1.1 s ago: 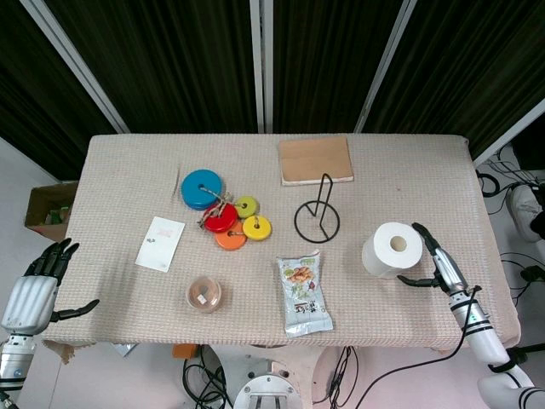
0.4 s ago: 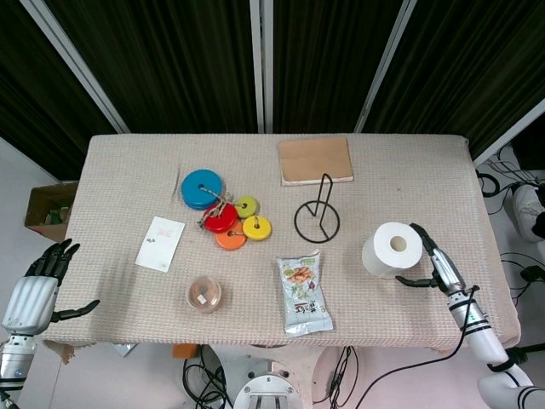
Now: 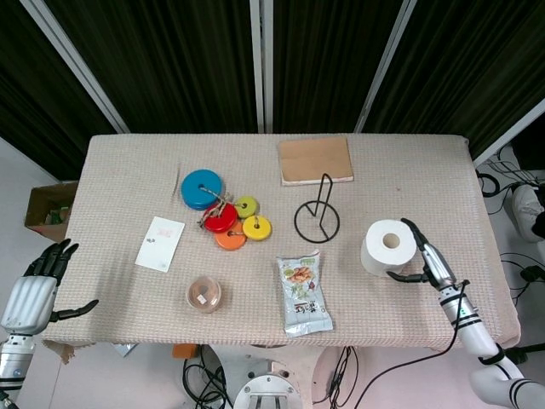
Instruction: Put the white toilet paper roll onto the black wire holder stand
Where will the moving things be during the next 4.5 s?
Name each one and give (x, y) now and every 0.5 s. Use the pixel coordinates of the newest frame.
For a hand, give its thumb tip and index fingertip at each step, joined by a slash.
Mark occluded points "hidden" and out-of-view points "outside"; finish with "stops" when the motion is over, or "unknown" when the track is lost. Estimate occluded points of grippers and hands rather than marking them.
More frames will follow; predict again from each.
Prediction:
white toilet paper roll: (388, 248) (387, 248) (408, 221) (395, 179) (349, 165) (336, 173) (334, 187) (325, 205) (321, 215) (323, 215)
right robot hand: (387, 273)/(402, 219) (385, 268)/(397, 222) (404, 247)/(426, 194) (390, 212)/(423, 150) (347, 197)/(371, 134) (333, 199)/(354, 140) (332, 209)/(351, 157) (328, 223)/(342, 171) (354, 234)/(367, 176) (422, 269)/(431, 214)

